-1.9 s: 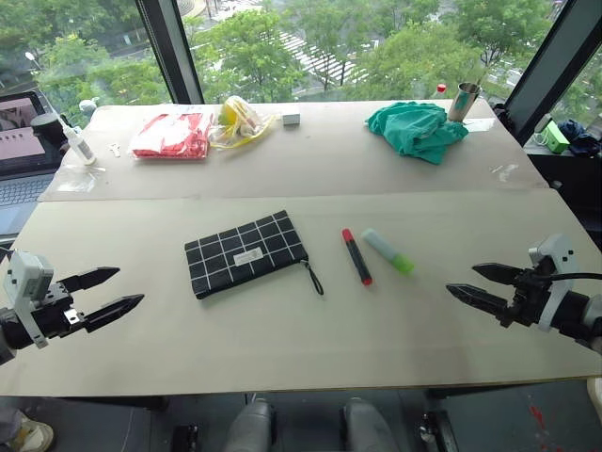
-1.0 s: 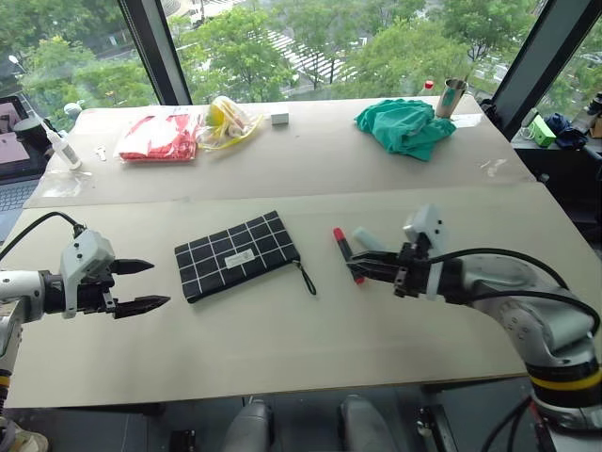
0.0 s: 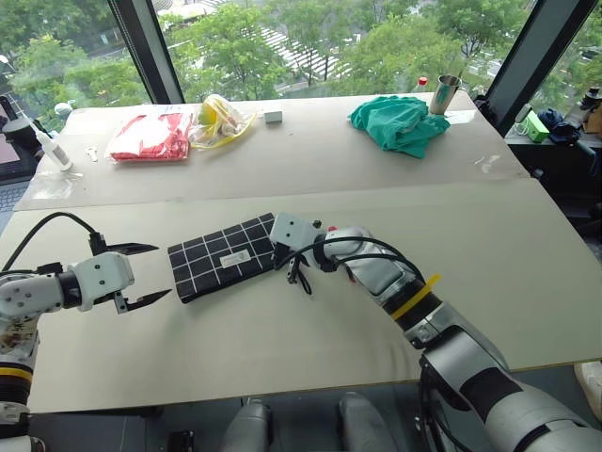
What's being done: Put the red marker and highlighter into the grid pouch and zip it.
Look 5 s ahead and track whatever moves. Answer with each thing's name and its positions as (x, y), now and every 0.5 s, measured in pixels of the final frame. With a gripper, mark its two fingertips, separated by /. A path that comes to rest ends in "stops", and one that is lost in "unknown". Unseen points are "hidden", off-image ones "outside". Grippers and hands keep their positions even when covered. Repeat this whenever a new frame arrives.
black grid pouch: (230, 258) (239, 257) (244, 255) (243, 253) (247, 254) (257, 254) (271, 252) (275, 247) (277, 248) (280, 246) (281, 244)
left gripper: (159, 248)/(172, 289) (176, 251)/(186, 294) (205, 244)/(210, 287) (222, 252)/(225, 273) (227, 267)/(229, 273) (236, 270)/(238, 274) (248, 266)/(250, 270) (251, 259)/(253, 264) (254, 261)/(256, 266) (256, 257)/(257, 262) (258, 252)/(260, 258)
right gripper: (277, 263)/(275, 267) (283, 257)/(281, 263) (286, 255)/(283, 261) (286, 256)/(284, 261) (297, 229)/(285, 241) (334, 211)/(313, 224) (338, 245)/(317, 260) (333, 242)/(311, 257) (319, 246)/(315, 250) (289, 259)/(285, 263) (252, 274)/(248, 278)

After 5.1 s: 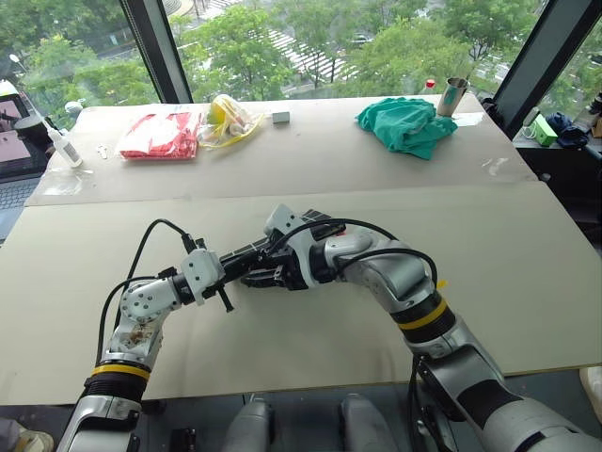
red and black marker: (350, 255) (350, 255) (350, 255) (348, 255) (343, 252) (345, 238) (347, 224) (347, 218) (346, 211) (347, 225) (346, 231)
green highlighter: (381, 250) (381, 250) (381, 250) hidden hidden hidden (398, 234) stops
right gripper: (244, 277)/(240, 281) (339, 224)/(321, 244) (359, 238)/(337, 258) (354, 252)/(340, 270) (354, 255)/(348, 263) (360, 237)/(354, 247) (366, 220)/(361, 232) (366, 212)/(362, 225) (367, 203)/(363, 218) (365, 218)/(362, 231) (366, 222)/(362, 237)

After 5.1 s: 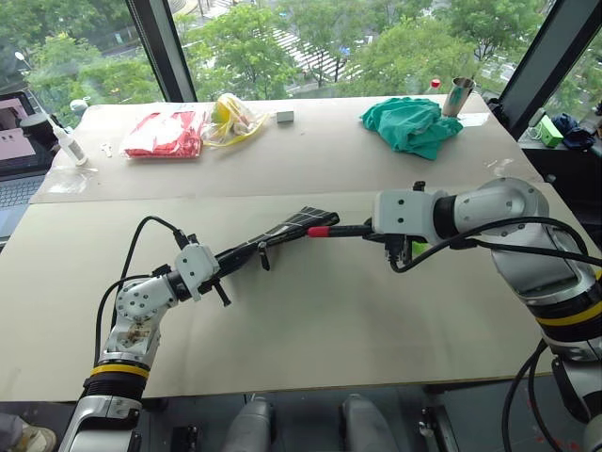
right gripper: (366, 222)/(362, 237) (361, 212)/(357, 226) (362, 215)/(359, 229) (365, 225)/(361, 239) (368, 222)/(364, 236) (355, 221)/(352, 235) (299, 242)/(298, 252) (264, 249)/(265, 261) (342, 192)/(342, 238) (385, 209)/(375, 240) (400, 225)/(387, 241)

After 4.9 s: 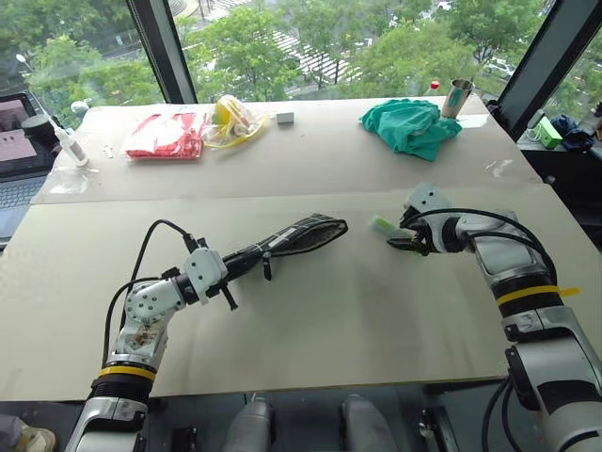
black grid pouch: (284, 244) (284, 243) (285, 244) (286, 243) (285, 245) (285, 244) (287, 245) (288, 246) (289, 245) (294, 247) (302, 253)
green highlighter: (399, 235) (401, 234) (363, 234) (354, 231) (314, 246) hidden hidden hidden hidden hidden hidden
left gripper: (261, 252)/(262, 257) (261, 252)/(262, 257) (262, 250)/(263, 256) (262, 250)/(264, 255) (263, 251)/(265, 256) (264, 251)/(266, 257) (264, 251)/(266, 257) (264, 253)/(266, 258) (264, 251)/(266, 257) (270, 253)/(272, 259) (278, 257)/(279, 262)
right gripper: (400, 225)/(387, 242) (401, 225)/(389, 238) (362, 225)/(360, 245) (350, 223)/(349, 238) (306, 239)/(307, 255) (315, 209)/(314, 240) (340, 172)/(337, 222) (321, 274)/(302, 298) (262, 261)/(246, 280) (287, 261)/(275, 272) (323, 261)/(315, 268)

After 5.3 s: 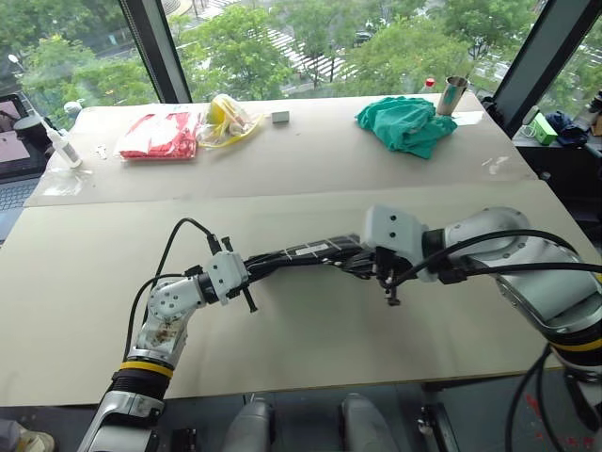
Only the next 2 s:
black grid pouch: (307, 256) (299, 248) (296, 253) (313, 268) (311, 279)
left gripper: (282, 259)/(283, 264) (272, 254)/(273, 259) (268, 259)/(270, 265) (283, 258)/(282, 266) (268, 258)/(265, 295)
right gripper: (344, 261)/(340, 266) (375, 240)/(368, 253) (394, 229)/(387, 247) (405, 262)/(398, 283) (411, 266)/(403, 286)

